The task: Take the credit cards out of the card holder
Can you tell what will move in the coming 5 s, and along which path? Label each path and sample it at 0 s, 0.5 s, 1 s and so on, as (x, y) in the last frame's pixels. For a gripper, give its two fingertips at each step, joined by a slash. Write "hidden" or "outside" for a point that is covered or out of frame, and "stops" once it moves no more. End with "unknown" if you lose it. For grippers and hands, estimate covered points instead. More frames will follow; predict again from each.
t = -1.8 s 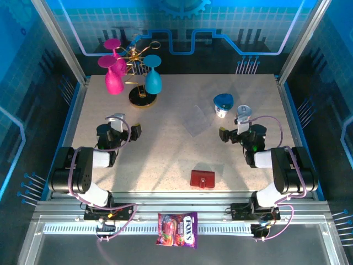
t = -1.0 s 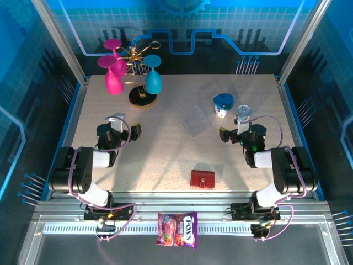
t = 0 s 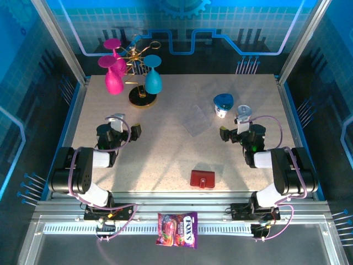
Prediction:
clear acrylic card stand: (195, 121) (195, 121) (195, 121) (195, 121) (195, 121) (195, 121) (193, 122) (188, 124) (184, 125) stops
robot's left gripper: (122, 122)/(138, 124) (116, 120)/(134, 121) (121, 120)/(137, 119) (135, 130)/(149, 128) (137, 125)/(152, 124) (133, 126)/(148, 124) stops
robot's right gripper: (222, 127)/(239, 121) (221, 123)/(238, 116) (215, 124)/(231, 118) (207, 139)/(221, 137) (197, 126)/(211, 125) (194, 118)/(208, 116) (193, 121)/(206, 120) (187, 125)/(200, 124) (180, 131)/(194, 129) (183, 133)/(197, 131) (183, 169)/(197, 164)

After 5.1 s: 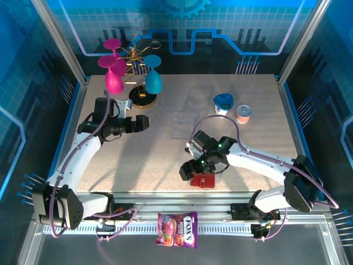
red card holder: (202, 179) (202, 179) (202, 178) (199, 176) (196, 174) (190, 171) (184, 169) (180, 167) (179, 166) (178, 166) (175, 163)
robot's left gripper: (133, 125)/(149, 122) (134, 126)/(149, 125) (133, 126)/(149, 124) (134, 126)/(150, 124) (144, 131)/(159, 129) (143, 136)/(158, 134) (141, 143)/(156, 140) (146, 144)/(159, 140) (160, 150)/(168, 146) (163, 159)/(170, 156) (165, 163)/(171, 160)
robot's right gripper: (184, 177)/(198, 172) (194, 195)/(210, 191) (195, 191)/(210, 188) (193, 184)/(209, 182) (193, 182)/(207, 180) (184, 175)/(198, 173) (174, 168)/(185, 165) (168, 163)/(180, 160) (183, 170)/(193, 171) (180, 170)/(188, 172) (179, 162)/(184, 163)

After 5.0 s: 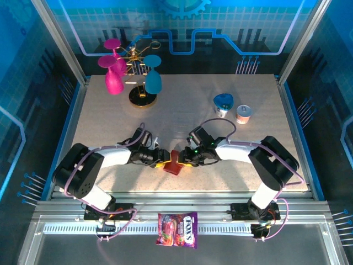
robot's left gripper: (165, 163)/(171, 160) (167, 166)/(173, 163) (164, 158)/(167, 156) (160, 158)/(162, 155) (159, 156)/(160, 155) (163, 162)/(164, 160) (170, 162)/(171, 161) stops
robot's right gripper: (179, 162)/(184, 163) (184, 161)/(189, 162) (180, 158)/(186, 157) (174, 161)/(181, 160) (175, 165)/(182, 163) (179, 164)/(181, 163) (179, 163)/(179, 163) (180, 162)/(180, 162) (183, 162)/(186, 162) (185, 162)/(189, 163) (187, 163)/(191, 164)

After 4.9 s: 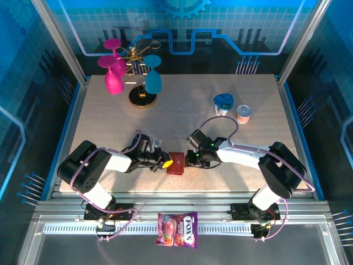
red card holder: (175, 163) (175, 163) (176, 163) (178, 160) (176, 160) (175, 161) (178, 161) (181, 162) (183, 162) stops
robot's left gripper: (172, 162)/(173, 161) (172, 162)/(173, 159) (172, 148)/(176, 144) (169, 143)/(173, 139) (168, 143)/(173, 139) (172, 147)/(176, 144) (177, 150)/(180, 147) (181, 157)/(184, 155) (187, 159)/(189, 157) (193, 161)/(196, 159) (188, 153)/(191, 151)
robot's right gripper: (187, 164)/(192, 164) (185, 163)/(188, 164) (187, 160)/(188, 160) (186, 154)/(187, 154) (181, 154)/(182, 154) (187, 156)/(188, 156) (196, 156)/(196, 156) (203, 158)/(204, 158) (203, 160)/(210, 161) (200, 150)/(206, 151) (196, 156)/(197, 156)

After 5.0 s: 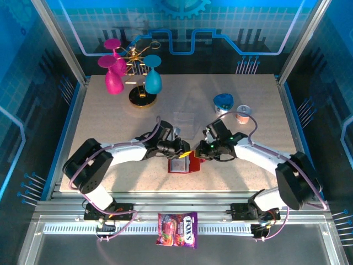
robot's left gripper: (189, 153)/(191, 151) (179, 159)/(182, 157) (174, 163)/(176, 162) (173, 164)/(175, 163) (174, 158)/(176, 157) (176, 159)/(179, 158) stops
robot's right gripper: (196, 155)/(198, 156) (194, 161)/(195, 161) (193, 164)/(195, 164) (193, 164)/(195, 164) (190, 159)/(193, 160) (186, 157)/(190, 159) (184, 159)/(188, 161) (182, 162)/(185, 164) (183, 163)/(186, 164) (185, 162)/(188, 163) (186, 160)/(190, 161)

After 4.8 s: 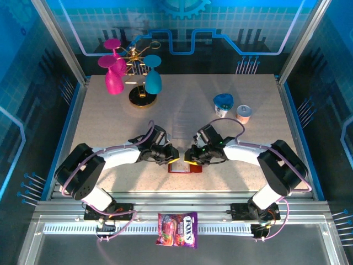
pale pink credit card: (182, 162) (183, 162) (183, 162) (184, 162) (185, 162) (191, 162) (193, 162) (193, 162) (194, 160) (195, 152) (193, 143)
robot's left gripper: (177, 159)/(179, 158) (175, 162)/(177, 161) (175, 163)/(177, 162) (176, 163)/(178, 163) (176, 164)/(178, 163) (176, 164)/(178, 163) (176, 163)/(178, 162) (176, 163)/(178, 162) (176, 163)/(178, 162) (170, 155)/(173, 153) (162, 153)/(165, 151)
robot's right gripper: (185, 160)/(189, 161) (189, 162)/(192, 163) (188, 162)/(190, 163) (187, 162)/(189, 163) (189, 162)/(189, 162) (196, 162)/(197, 162) (197, 162)/(198, 162) (196, 163)/(197, 163) (196, 160)/(197, 160) (197, 149)/(198, 149) (195, 144)/(195, 144)

